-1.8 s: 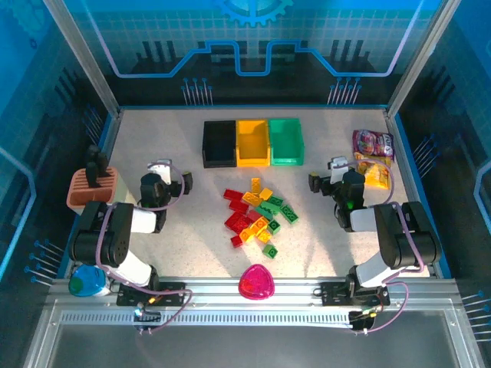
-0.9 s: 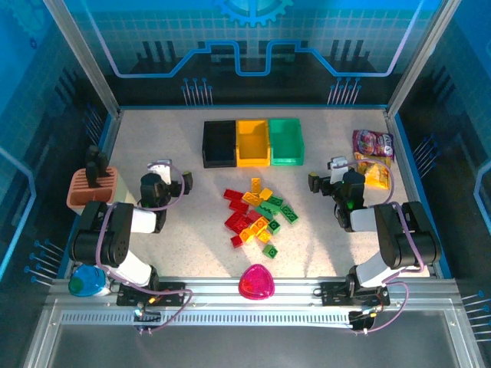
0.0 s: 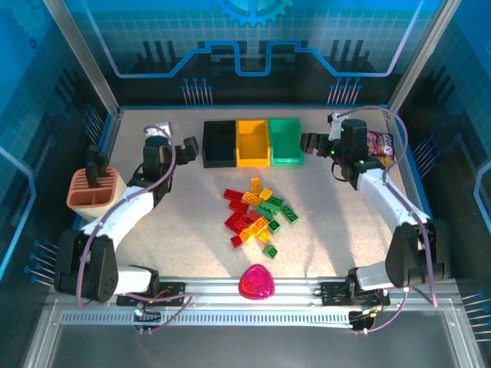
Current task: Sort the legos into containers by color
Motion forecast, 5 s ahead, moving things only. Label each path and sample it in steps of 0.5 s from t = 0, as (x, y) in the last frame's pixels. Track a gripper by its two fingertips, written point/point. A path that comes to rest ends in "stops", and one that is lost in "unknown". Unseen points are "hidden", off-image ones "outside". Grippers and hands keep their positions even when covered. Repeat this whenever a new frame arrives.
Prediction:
black bin: (219, 144) (219, 144) (220, 146) (220, 150) (221, 158) (220, 167) (219, 167) (220, 161) stops
yellow bin: (252, 143) (252, 143) (253, 145) (254, 149) (255, 158) (254, 166) (253, 165) (254, 162) stops
green bin: (286, 142) (286, 142) (287, 144) (287, 149) (290, 159) stops
robot's left gripper: (163, 144)/(190, 140) (190, 148)/(208, 144) (199, 145)/(211, 143) (206, 147)/(209, 147) (205, 161)/(207, 161) (205, 165)/(211, 165) (202, 162)/(215, 161) (206, 150)/(219, 148) (194, 147)/(214, 143) (200, 208)/(216, 207) (207, 221)/(221, 221)
robot's right gripper: (305, 137)/(330, 138) (299, 138)/(314, 141) (297, 149)/(306, 151) (300, 153)/(304, 153) (303, 169)/(305, 169) (306, 174)/(308, 175) (303, 171)/(306, 171) (300, 173)/(308, 174) (295, 176)/(314, 176) (286, 235)/(303, 229) (276, 253)/(289, 246)

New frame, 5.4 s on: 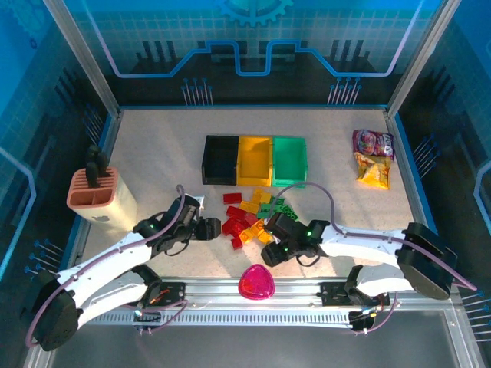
long red brick: (229, 225) (229, 225) (229, 225) (229, 225) (229, 225) (229, 225) (229, 224) (222, 219) (217, 217) hidden hidden
robot's left gripper: (205, 226)/(219, 226) (205, 225)/(218, 226) (206, 224)/(219, 225) (213, 230)/(226, 233) (220, 237)/(232, 240) (215, 225)/(229, 227) (216, 223)/(230, 226) (210, 219)/(221, 220) (202, 216)/(218, 215) (209, 217)/(223, 218) (213, 215)/(220, 215)
robot's right gripper: (268, 256)/(281, 248) (269, 253)/(277, 249) (265, 230)/(272, 226) (288, 178)/(295, 177) (281, 165)/(298, 164) (283, 163)/(304, 161) (290, 178)/(310, 175) (292, 176)/(312, 175) (292, 176)/(313, 174) (294, 180)/(315, 178) (295, 183)/(316, 182)

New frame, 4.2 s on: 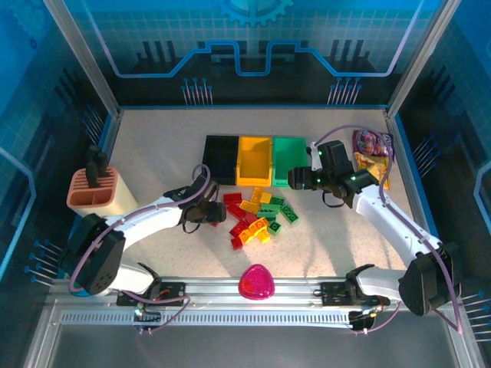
long red brick: (216, 218) hidden hidden hidden (222, 161) (222, 161) (222, 161) (222, 161) (222, 161) (222, 161) hidden
robot's left gripper: (205, 215)/(221, 214) (211, 218)/(221, 219) (213, 203)/(220, 203) (216, 158)/(223, 158) (205, 152)/(226, 151) (193, 187)/(212, 185) (179, 199)/(199, 197) (177, 207)/(196, 204) stops
robot's right gripper: (292, 177)/(313, 175) (295, 183)/(315, 181) (296, 184)/(316, 183) (296, 193)/(316, 191) (282, 205)/(301, 197) (254, 204)/(277, 192) (227, 202)/(251, 192) (221, 201)/(244, 194) (223, 205)/(243, 198) (223, 205)/(237, 200) (210, 186)/(225, 179)

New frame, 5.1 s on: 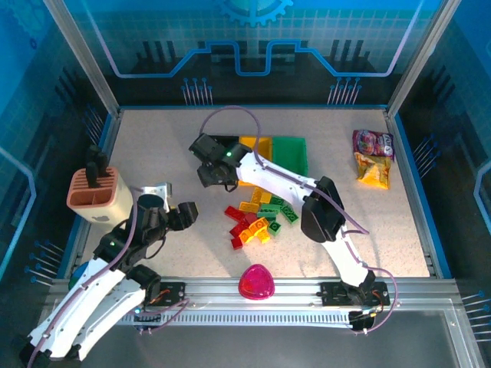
small red brick: (236, 243) (236, 243) (236, 243) (236, 243) hidden hidden hidden hidden hidden (227, 162) (227, 162)
robot's left gripper: (176, 209)/(194, 206) (180, 212)/(197, 210) (195, 217)/(213, 216) (215, 231)/(233, 233) (226, 242)/(243, 247) (230, 241)/(244, 245) (227, 233)/(237, 236) (210, 206)/(220, 205) (209, 157)/(219, 156) (211, 149)/(231, 147) (218, 199)/(235, 201)
robot's right gripper: (208, 178)/(223, 171) (208, 160)/(231, 151) (224, 161)/(251, 150) (256, 179)/(283, 171) (273, 190)/(300, 184) (276, 191)/(303, 186) (277, 192)/(304, 187) (279, 193)/(305, 189) (282, 197)/(309, 193) (286, 201)/(312, 197) (284, 202)/(310, 197)

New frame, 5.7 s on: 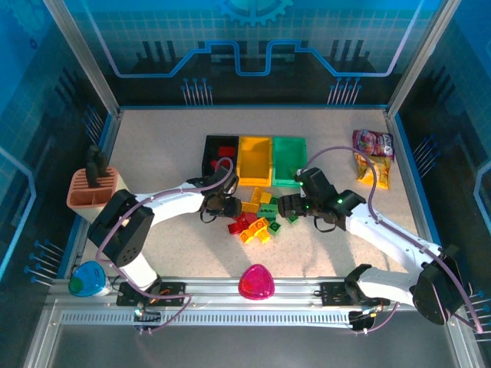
long red brick: (235, 214) (224, 208) (217, 205) (217, 205) hidden hidden hidden (222, 157) stops
robot's left gripper: (224, 211)/(236, 211) (204, 203)/(215, 201) (205, 205)/(226, 204) (207, 204)/(228, 204) (210, 207)/(226, 207) (212, 194)/(227, 194) (211, 154)/(226, 153) (209, 149)/(230, 149) (205, 156)/(224, 155) (203, 192)/(219, 192) (198, 204)/(214, 204)
robot's right gripper: (284, 204)/(309, 200) (284, 205)/(310, 200) (283, 204)/(309, 200) (285, 206)/(310, 202) (287, 207)/(313, 203) (289, 206)/(315, 203) (291, 205)/(317, 202) (294, 207)/(320, 204) (292, 208)/(318, 205) (277, 220)/(296, 212) (270, 226)/(285, 217)

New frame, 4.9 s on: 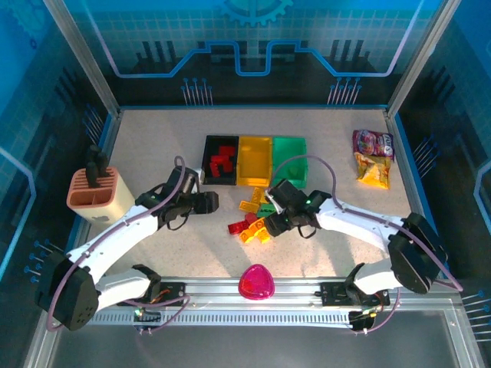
long red brick: (238, 228) (238, 228) (238, 228) (238, 228) (238, 228) (238, 228) (238, 228) hidden (229, 222) stops
robot's left gripper: (199, 202)/(215, 201) (198, 206)/(213, 205) (198, 206)/(213, 205) (201, 211)/(216, 211) (211, 221)/(226, 223) (216, 223)/(232, 227) (223, 224)/(239, 229) (225, 223)/(241, 229) (222, 222)/(233, 224) (213, 219)/(232, 220) (218, 223)/(236, 227)
robot's right gripper: (272, 226)/(287, 216) (268, 228)/(281, 219) (271, 226)/(277, 222) (270, 201)/(277, 197) (280, 161)/(288, 159) (275, 174)/(294, 169) (288, 206)/(306, 202) (289, 212)/(308, 209) stops

